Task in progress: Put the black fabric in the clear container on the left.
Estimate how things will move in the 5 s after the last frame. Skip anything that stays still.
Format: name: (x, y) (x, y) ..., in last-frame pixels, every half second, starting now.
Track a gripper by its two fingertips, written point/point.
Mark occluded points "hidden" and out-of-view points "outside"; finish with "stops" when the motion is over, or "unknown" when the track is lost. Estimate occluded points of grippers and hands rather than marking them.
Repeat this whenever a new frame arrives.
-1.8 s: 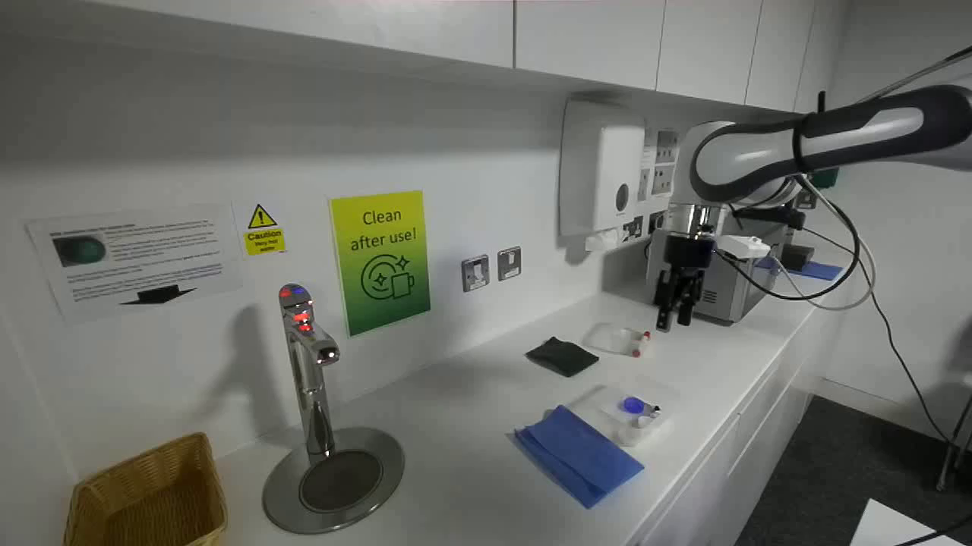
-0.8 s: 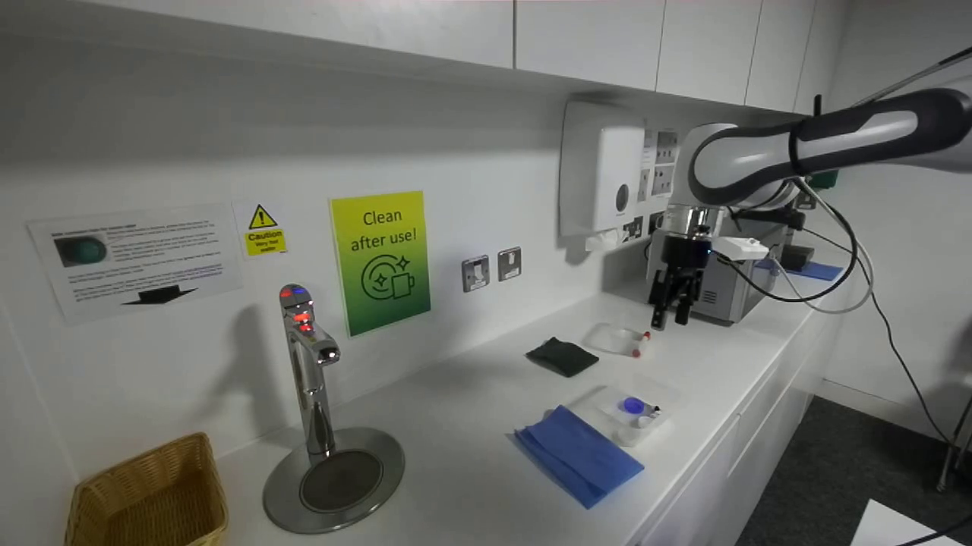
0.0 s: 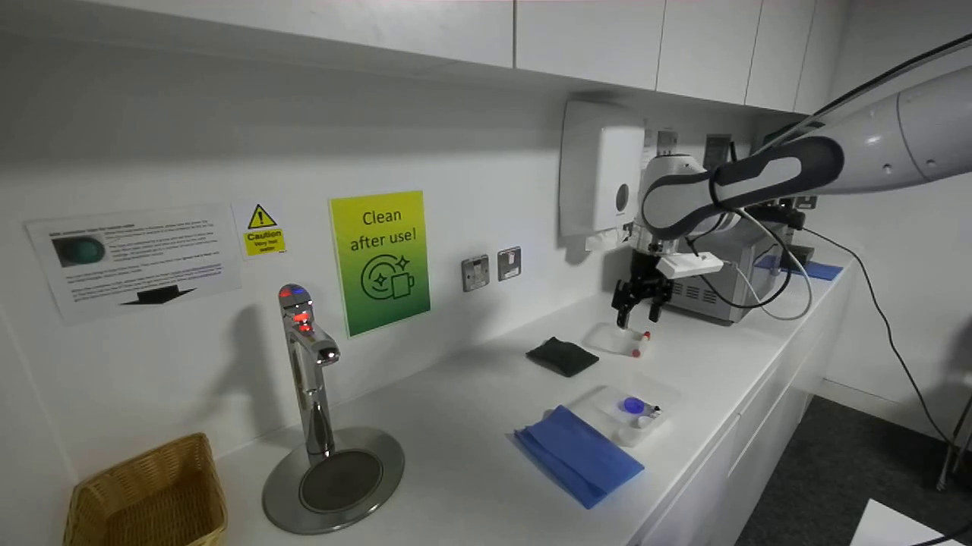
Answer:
gripper: (652, 320)/(623, 328) (644, 283)/(618, 303) (633, 283)/(609, 305) (633, 283)/(608, 305) (633, 283)/(608, 305) (626, 301)/(603, 324) (602, 308)/(580, 332) (585, 314)/(564, 339) (573, 319)/(554, 345) (570, 325)/(551, 351) (568, 325)/(549, 351)

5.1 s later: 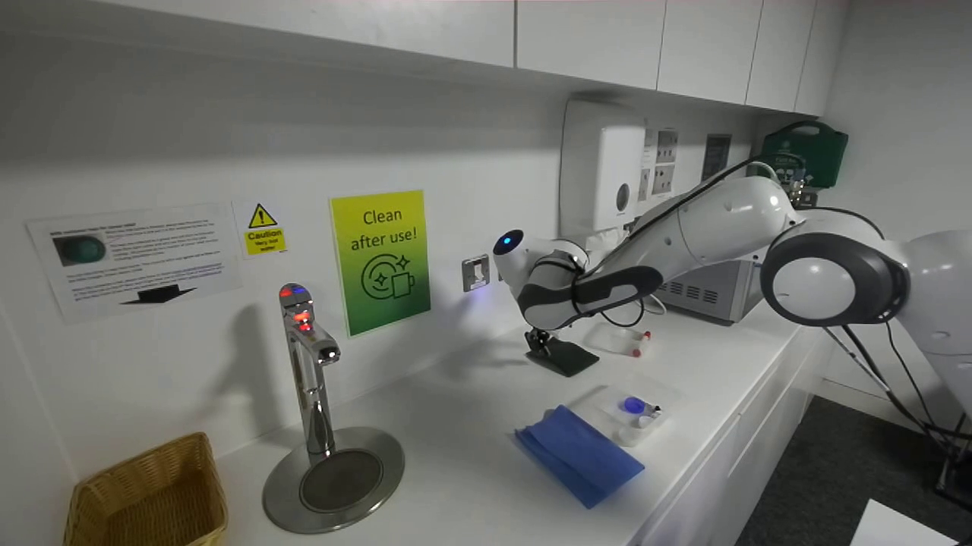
black fabric: (562, 356) (562, 356) (562, 356) (564, 356) (567, 356) (571, 353) (575, 350) (576, 349) (559, 337) (550, 325) (586, 326)
gripper: (567, 326)/(548, 352) (566, 329)/(547, 355) (570, 331)/(551, 358) (573, 330)/(554, 356) (574, 335)/(556, 361) (577, 333)/(559, 359) (576, 340)/(567, 352) (572, 345)/(572, 346) (565, 334)/(564, 334) (551, 317)/(550, 318) (594, 315)/(594, 316)

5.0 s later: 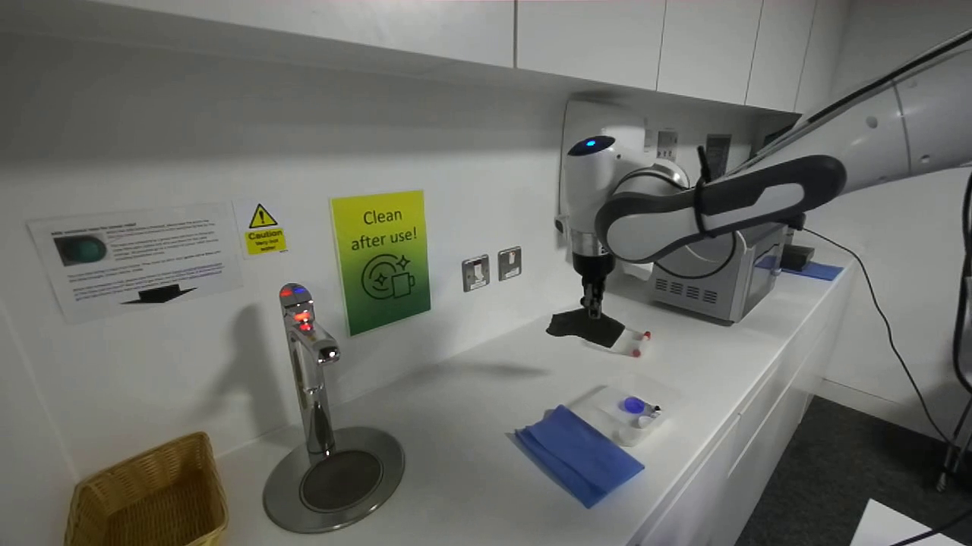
black fabric: (586, 326) (611, 325) (623, 356) (631, 364) (642, 370) (656, 372) (663, 372) (657, 374) (649, 361) (644, 354) (639, 357)
gripper: (594, 315)/(594, 316) (623, 311)/(623, 312) (634, 338)/(635, 339) (644, 346)/(645, 347) (653, 351)/(653, 351) (667, 350)/(667, 351) (673, 351)/(673, 351) (665, 354)/(666, 355) (657, 338)/(657, 338) stops

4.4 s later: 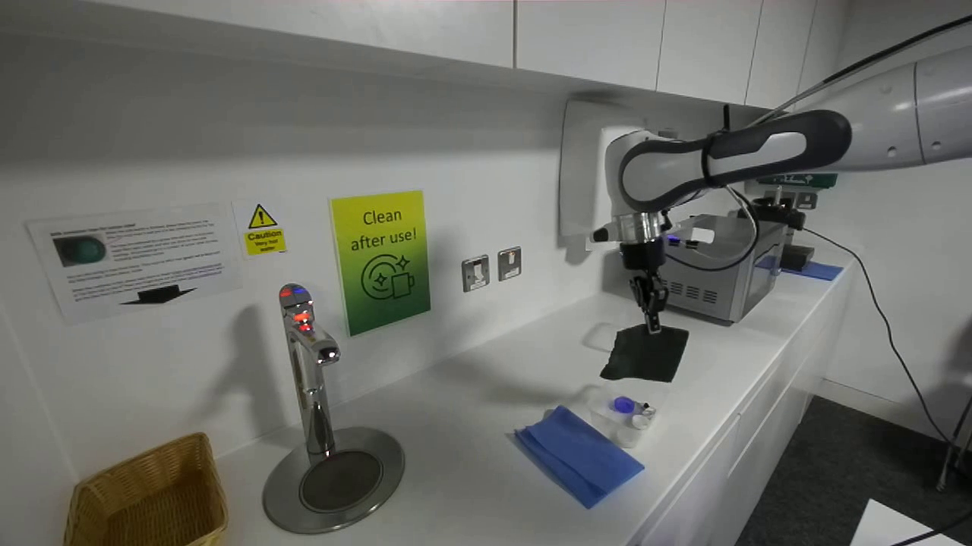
black fabric: (646, 353) (640, 356) (635, 359) (630, 361) (627, 361) (627, 362) (629, 366) (633, 374) (636, 381) (639, 387) (640, 391)
gripper: (654, 332)/(654, 332) (655, 334)/(656, 334) (643, 337)/(644, 338) (634, 338)/(634, 339) (631, 339)/(632, 339) (631, 339)/(632, 339) (630, 345)/(631, 345) (633, 349)/(634, 350) (639, 356)/(640, 357) (641, 365)/(642, 365) (642, 367)/(643, 367)

